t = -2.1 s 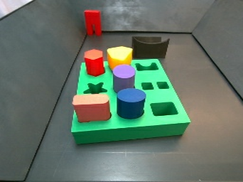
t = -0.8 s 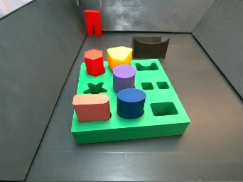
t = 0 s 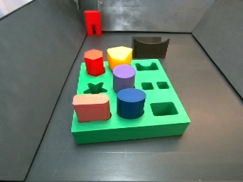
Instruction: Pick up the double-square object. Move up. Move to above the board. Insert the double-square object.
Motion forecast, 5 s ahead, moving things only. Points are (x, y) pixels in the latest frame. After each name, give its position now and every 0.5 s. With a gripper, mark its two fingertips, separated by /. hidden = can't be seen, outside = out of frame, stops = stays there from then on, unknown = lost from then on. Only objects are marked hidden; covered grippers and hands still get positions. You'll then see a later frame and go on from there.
red double-square block: (93, 23) (93, 23) (93, 23) (93, 23) (93, 23) (93, 23) (92, 23) (93, 23) (93, 21) (93, 17) (94, 9)
gripper: (99, 11)/(81, 9) (97, 10)/(79, 10) (100, 9)/(81, 10) (103, 10)/(84, 12) (102, 17)/(84, 20) (102, 19)/(84, 21) (98, 20)/(87, 21) (96, 19)/(88, 20) (97, 20)/(89, 20) (97, 14)/(89, 15) (98, 5)/(90, 6)

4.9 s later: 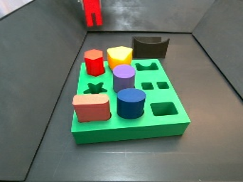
red double-square block: (93, 11) (100, 1) hidden hidden hidden hidden hidden hidden (133, 0) (153, 0) (171, 0)
gripper: (97, 7)/(89, 8) outside outside outside outside outside outside outside outside outside outside

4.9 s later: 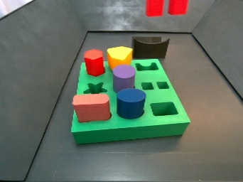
red double-square block: (168, 0) (182, 0) (177, 23) (169, 38) (160, 54) (158, 62) (159, 65) (161, 66) (158, 65) (152, 67) (152, 74)
green shape-sorter board: (127, 100) (127, 100) (127, 100) (127, 100) (127, 100) (127, 100) (127, 100) (127, 100) (126, 100) (123, 100) (122, 101)
blue oval peg: (131, 103) (131, 103) (131, 103) (131, 103) (131, 103) (131, 103) (131, 103) (131, 103) (130, 103) (128, 104) (126, 105)
salmon rounded block: (92, 108) (92, 108) (92, 108) (92, 108) (92, 108) (92, 108) (92, 108) (92, 108) (91, 108) (88, 108) (85, 109)
gripper: outside outside (183, 16)/(163, 20) (176, 36)/(158, 40) (166, 49)/(149, 53) (162, 58)/(146, 61) (162, 60)/(146, 63) (169, 59)/(153, 63) (161, 58)/(145, 61) (160, 59)/(145, 62) (158, 66)/(143, 68)

